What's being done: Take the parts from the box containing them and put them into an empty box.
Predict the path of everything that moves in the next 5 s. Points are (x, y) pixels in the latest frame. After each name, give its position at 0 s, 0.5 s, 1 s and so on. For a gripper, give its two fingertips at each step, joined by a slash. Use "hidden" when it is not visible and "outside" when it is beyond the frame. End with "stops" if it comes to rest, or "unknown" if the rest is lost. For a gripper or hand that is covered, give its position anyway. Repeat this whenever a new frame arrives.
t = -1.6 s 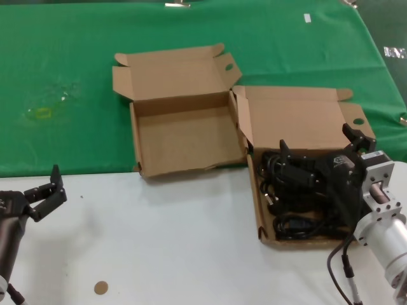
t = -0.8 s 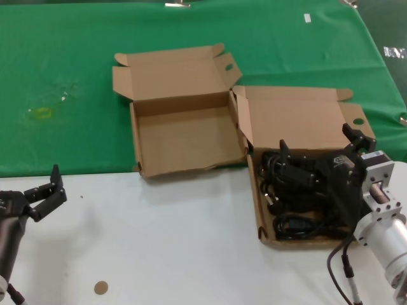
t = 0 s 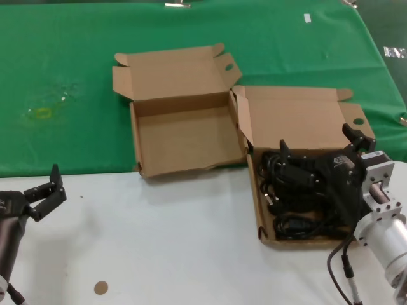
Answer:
bundled black power cord: (320, 181) (320, 181) (320, 181) (320, 181) (320, 181) (319, 180) (318, 178) (310, 168) (287, 141) (221, 117) (208, 117)
robot's left gripper: outside/(57, 165) outside/(54, 163) (4, 162)/(43, 159) (16, 159)/(33, 158) (21, 158)/(28, 158) stops
robot's right gripper: (285, 144)/(345, 129) (280, 155)/(338, 132) (291, 164)/(334, 117) (314, 192)/(328, 129) (329, 205)/(323, 143) (324, 201)/(314, 148) (321, 194)/(314, 161) (319, 183)/(316, 168) (290, 149)/(289, 140) (220, 123)/(219, 114) (181, 122)/(180, 113)

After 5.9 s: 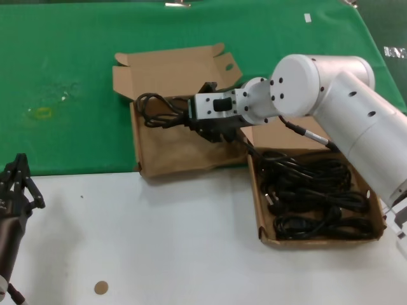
bundled black power cord: (185, 117) (182, 125) stops
robot's left gripper: (22, 158)/(27, 158) (22, 158)/(27, 158) (22, 158)/(27, 158) (16, 159)/(33, 158) (4, 162)/(43, 159) outside/(54, 163) outside/(57, 165) stops
robot's right gripper: (189, 123)/(188, 114) (190, 122)/(188, 104) (188, 124)/(185, 89) (173, 141)/(180, 87) (169, 144)/(194, 89) (189, 140)/(229, 95) (228, 139)/(280, 107) (278, 143)/(338, 126) (284, 144)/(344, 129) stops

